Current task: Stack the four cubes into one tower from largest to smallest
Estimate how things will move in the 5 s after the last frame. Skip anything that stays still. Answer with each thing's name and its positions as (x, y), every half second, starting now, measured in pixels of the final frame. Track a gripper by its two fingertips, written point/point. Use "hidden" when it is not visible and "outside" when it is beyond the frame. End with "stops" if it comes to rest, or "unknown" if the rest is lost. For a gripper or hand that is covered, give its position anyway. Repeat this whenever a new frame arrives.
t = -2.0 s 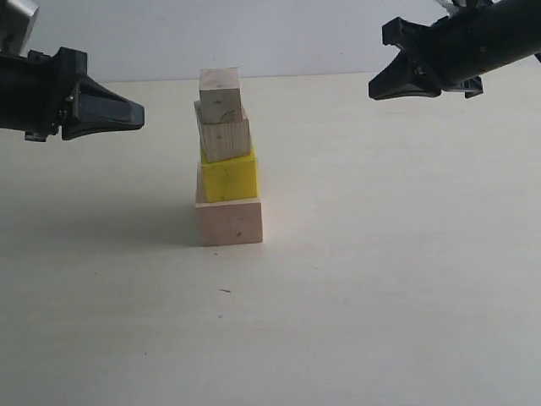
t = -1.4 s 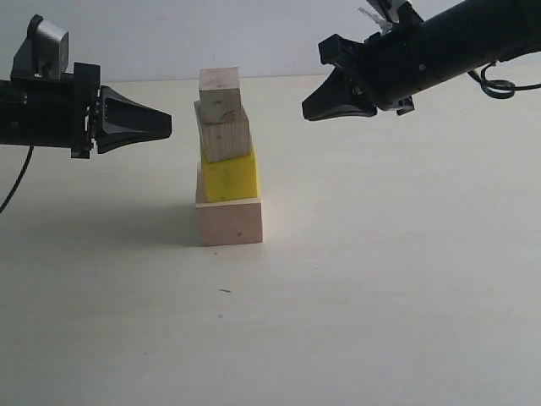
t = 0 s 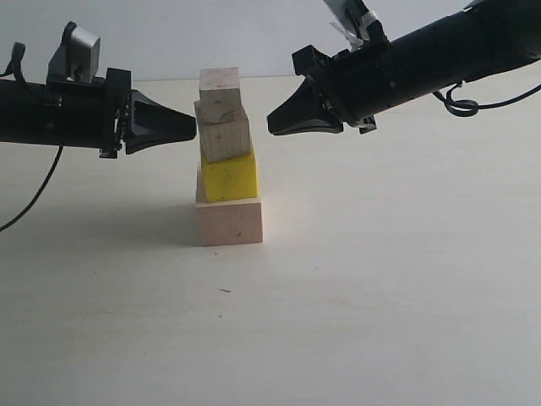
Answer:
robot's left gripper: (198, 130)/(198, 129) (199, 122)/(199, 122) (199, 122)/(199, 122) (198, 122)/(198, 122) (198, 123)/(198, 123) (198, 123)/(198, 123) (200, 123)/(200, 122) (200, 142)/(201, 141) (208, 144)/(208, 144) stops
robot's right gripper: (268, 125)/(268, 126) (268, 125)/(268, 126) (268, 125)/(268, 126) (266, 127)/(266, 127) (253, 137)/(253, 137) (252, 138)/(252, 138) (244, 142)/(244, 143) (252, 137)/(252, 137) stops

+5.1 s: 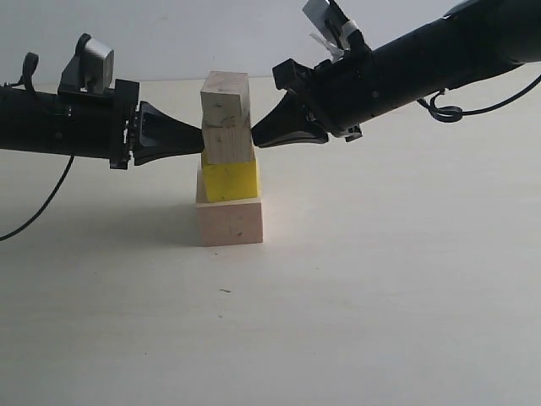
robot's left gripper: (208, 143)/(208, 142) (208, 143)/(209, 142) (207, 143)/(207, 142) (189, 155)/(189, 155) stops
robot's right gripper: (252, 139)/(252, 139) (252, 136)/(252, 136) (253, 135)/(253, 135) (264, 146)/(264, 146) (271, 155)/(271, 155) (269, 169)/(269, 169) (259, 168)/(260, 168) (256, 170)/(256, 170) (255, 171)/(255, 171) (264, 176)/(264, 176) (248, 182)/(248, 183)

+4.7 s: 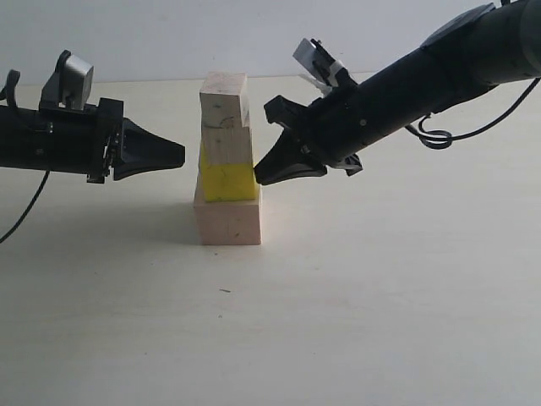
robot's left gripper: (187, 158)/(188, 158) (187, 158)/(187, 157) (188, 174)/(188, 174) (197, 177)/(197, 177) (198, 177)/(198, 176) (191, 176)/(192, 175) (181, 170)/(182, 170) (180, 172)/(180, 171) (183, 213)/(183, 213) stops
robot's right gripper: (256, 178)/(256, 178) (249, 181)/(250, 181) (256, 171)/(257, 172) (260, 167)/(260, 167) (252, 149)/(252, 149) (256, 162)/(257, 162) (250, 175)/(250, 175) (275, 174)/(276, 174) (295, 159)/(296, 159) (276, 189)/(276, 190) (266, 185)/(266, 185)

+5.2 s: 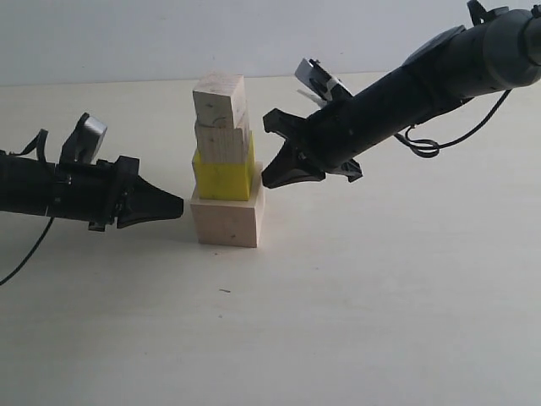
robot's left gripper: (185, 209)/(186, 209) (187, 208)/(187, 208) (188, 206)/(188, 206) (188, 206)/(188, 205) (188, 206)/(188, 205) (188, 206)/(188, 205) (189, 205)/(190, 204) (186, 181)/(186, 181) (185, 172)/(185, 172) stops
robot's right gripper: (263, 183)/(263, 183) (259, 180)/(259, 180) (270, 179)/(270, 179) (263, 176)/(264, 176) (262, 175)/(262, 175) (260, 172)/(260, 173) (271, 134)/(271, 134) (282, 82)/(282, 83) (242, 103)/(242, 103) stops

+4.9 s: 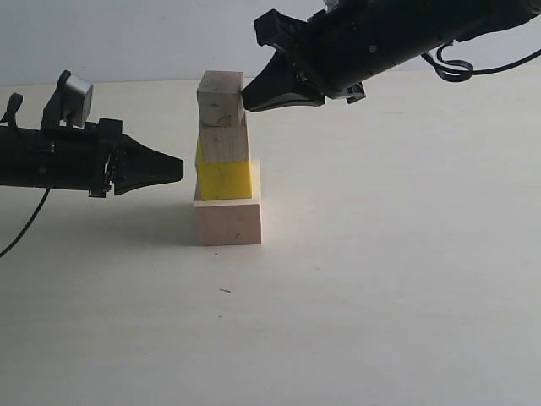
robot's left gripper: (186, 171)/(186, 171) (186, 171)/(186, 171) (186, 171)/(186, 171) (186, 170)/(186, 170) (116, 98)/(116, 98) outside outside stops
robot's right gripper: (243, 101)/(244, 101) (238, 103)/(238, 103) (239, 101)/(239, 102) (242, 95)/(242, 95) outside outside outside stops

